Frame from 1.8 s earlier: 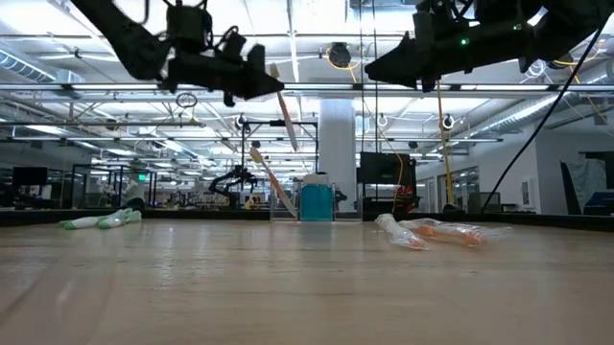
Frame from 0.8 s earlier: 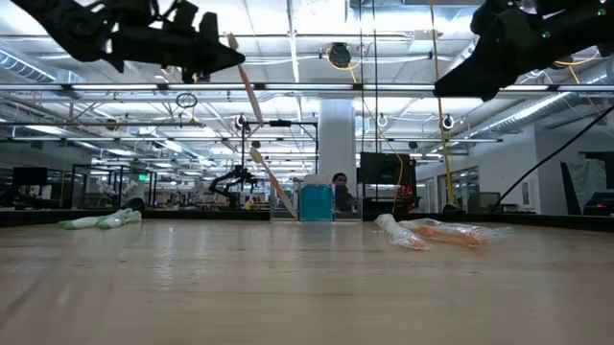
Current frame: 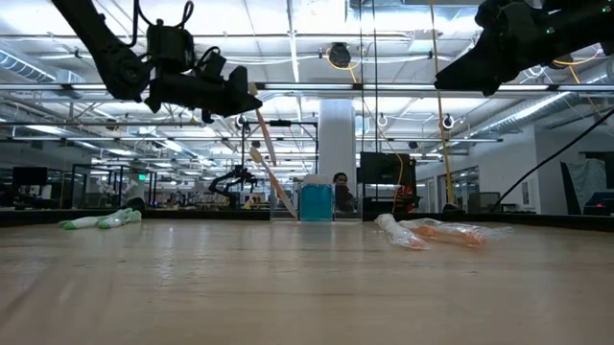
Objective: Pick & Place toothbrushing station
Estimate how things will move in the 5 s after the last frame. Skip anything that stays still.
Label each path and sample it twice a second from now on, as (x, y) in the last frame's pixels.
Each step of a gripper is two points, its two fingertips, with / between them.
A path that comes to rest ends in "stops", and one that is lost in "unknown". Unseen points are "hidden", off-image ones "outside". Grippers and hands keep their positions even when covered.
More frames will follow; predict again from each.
orange and white toothbrush: (264, 125) (271, 144) (272, 156) (273, 168) (273, 177) (272, 173) (272, 162) (280, 176) (293, 185) stops
plastic-wrapped orange toothbrush: (447, 232) (447, 232) (447, 232) (447, 232) (447, 232) (447, 232) (447, 232) (447, 232) (446, 232) (440, 232) (434, 233)
robot's left gripper: (263, 104)/(263, 103) (269, 121)/(269, 121) (269, 132)/(269, 132) (269, 135)/(270, 135) (272, 152)/(274, 151) (271, 152)/(276, 150) (273, 116)/(278, 113) (267, 146)/(272, 144) (268, 115)/(273, 112) (277, 85)/(281, 82) (276, 99)/(280, 96)
robot's right gripper: (438, 78)/(436, 84) (438, 78)/(436, 84) (438, 78)/(436, 84) (438, 78)/(436, 84) (438, 78)/(436, 84) (438, 78)/(436, 84) (438, 78)/(436, 84) (437, 77)/(436, 84) (437, 77)/(436, 84) (401, 115)/(401, 121) (415, 231)/(423, 231)

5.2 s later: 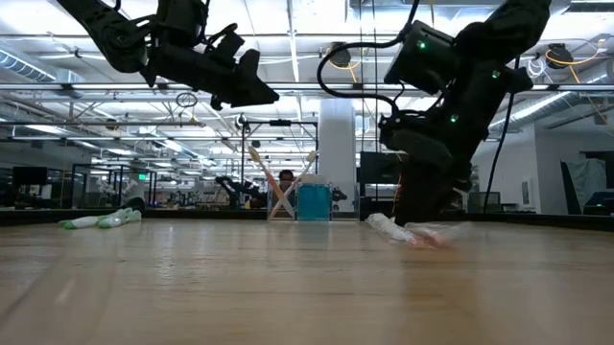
plastic-wrapped orange toothbrush: (432, 233) (464, 231) (480, 229) (480, 229) (486, 227) (421, 139) (388, 81) (388, 70) (387, 70) (382, 73) (374, 78)
robot's left gripper: (276, 100)/(280, 97) (275, 102)/(279, 99) (275, 103)/(279, 101) (275, 103)/(279, 101) (275, 103)/(279, 101) (281, 92)/(284, 88) (322, 37)/(323, 25) (353, 35)/(357, 14) (356, 30)/(359, 11) (372, 34)/(377, 15) (373, 29)/(375, 20)
robot's right gripper: (409, 237)/(418, 235) (439, 231)/(440, 224) (435, 213)/(444, 211) (444, 251)/(453, 247) (456, 253)/(456, 252) (378, 135)/(378, 135) (359, 50)/(359, 50) (360, 33)/(360, 33) (361, 40)/(361, 40) stops

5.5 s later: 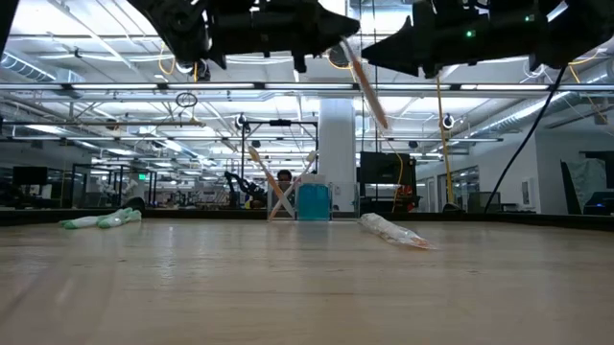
plastic-wrapped orange toothbrush: (366, 83) (296, 88) (284, 147) (284, 173) (283, 181) stops
plastic-wrapped orange toothbrush: (392, 231) (392, 231) (392, 231) (392, 231) (392, 231) (392, 231) (392, 231) (392, 231) (409, 231) (416, 232) (424, 233)
robot's left gripper: (358, 27)/(359, 25) (303, 66)/(304, 65) (292, 120)/(292, 120) (297, 143)/(297, 143) (281, 152)/(293, 148) (283, 123)/(297, 116) (301, 70)/(312, 58) (304, 75)/(315, 62) (303, 81)/(314, 69) stops
robot's right gripper: (363, 54)/(368, 60) (383, 57)/(388, 65) (383, 57)/(389, 65) (383, 58)/(389, 65) (384, 61)/(389, 68) (385, 65)/(389, 74) (371, 158)/(378, 165) (367, 210)/(380, 206) (376, 229)/(388, 225) (356, 227)/(366, 226) (358, 230)/(364, 228)

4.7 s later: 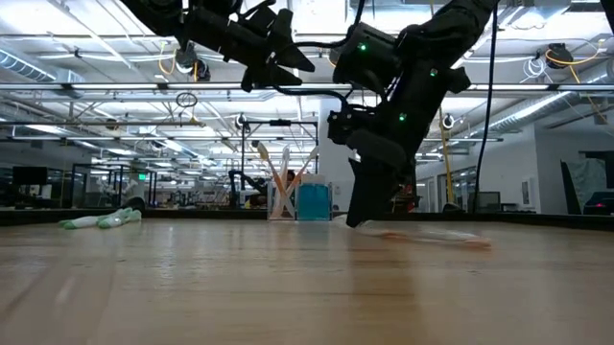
plastic-wrapped orange toothbrush: (413, 233) (433, 234) (453, 235) (462, 235) (460, 233) (458, 232) (446, 216) (419, 177) (392, 139) (384, 133) (378, 130)
robot's left gripper: (303, 82)/(314, 69) (303, 82)/(314, 69) (300, 83)/(312, 71) (300, 83)/(313, 71) (300, 83)/(313, 71) (301, 82)/(313, 70) (299, 89)/(311, 78) (316, 93)/(327, 83) (354, 88)/(361, 75) (379, 83)/(386, 68) (379, 81)/(382, 77)
robot's right gripper: (353, 227)/(359, 226) (364, 229)/(369, 228) (382, 230)/(387, 225) (392, 208)/(399, 204) (410, 239)/(414, 232) (419, 248)/(421, 245) (385, 194)/(385, 194) (375, 130)/(375, 130) (371, 99)/(371, 99) stops

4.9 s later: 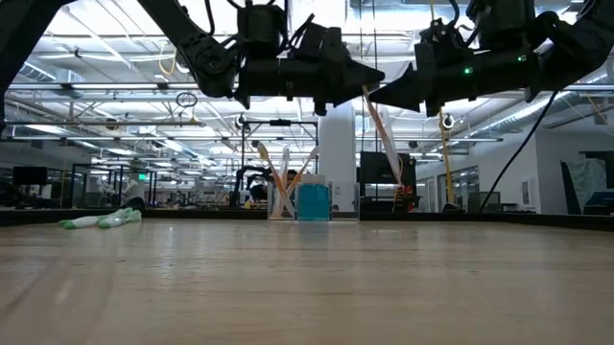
plastic-wrapped orange toothbrush: (384, 133) (354, 115) (324, 123) (295, 148) (282, 164) (283, 172) stops
green and white toothbrush: (119, 219) (119, 219) (119, 219) (119, 219) (119, 219) (119, 219) (119, 219) (119, 219) (119, 219) (119, 219) (140, 220)
robot's left gripper: (380, 81)/(384, 74) (362, 77)/(363, 75) (311, 80)/(312, 79) (289, 113)/(290, 112) (283, 125)/(285, 125) (288, 148)/(289, 147) (284, 144)/(292, 140) (249, 111)/(261, 104) (129, 154)/(152, 158) (98, 188)/(118, 205) (85, 208)/(102, 227)
robot's right gripper: (370, 100)/(370, 100) (371, 107)/(372, 108) (371, 112)/(377, 117) (372, 115)/(378, 119) stops

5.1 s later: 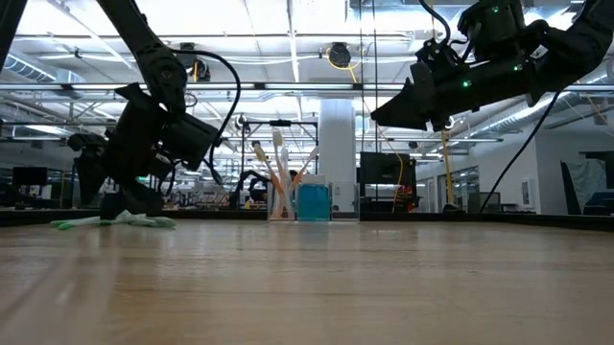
green and white toothbrush: (93, 221) (94, 221) (95, 221) (100, 220) (102, 219) (101, 219) (104, 213) (112, 202) (149, 179) (229, 137) (309, 95)
green and white toothbrush: (146, 220) (145, 220) (147, 220) (157, 221) stops
robot's left gripper: (88, 208)/(105, 227) (93, 212)/(109, 226) (101, 219)/(110, 227) (137, 203)/(141, 204) (119, 186)/(128, 190) (89, 219)/(107, 225) (95, 227)/(105, 229) (107, 223)/(108, 224) (157, 171)/(157, 170) (258, 85)/(258, 85) (319, 89)/(319, 89)
robot's right gripper: (372, 117)/(378, 122) (372, 117)/(378, 122) (372, 117)/(378, 122) (372, 117)/(378, 122) (372, 118)/(379, 123) (372, 118)/(379, 123) (372, 118)/(379, 123) (372, 118)/(379, 123) (372, 118)/(379, 123) (368, 98)/(372, 107) (366, 67)/(368, 80)

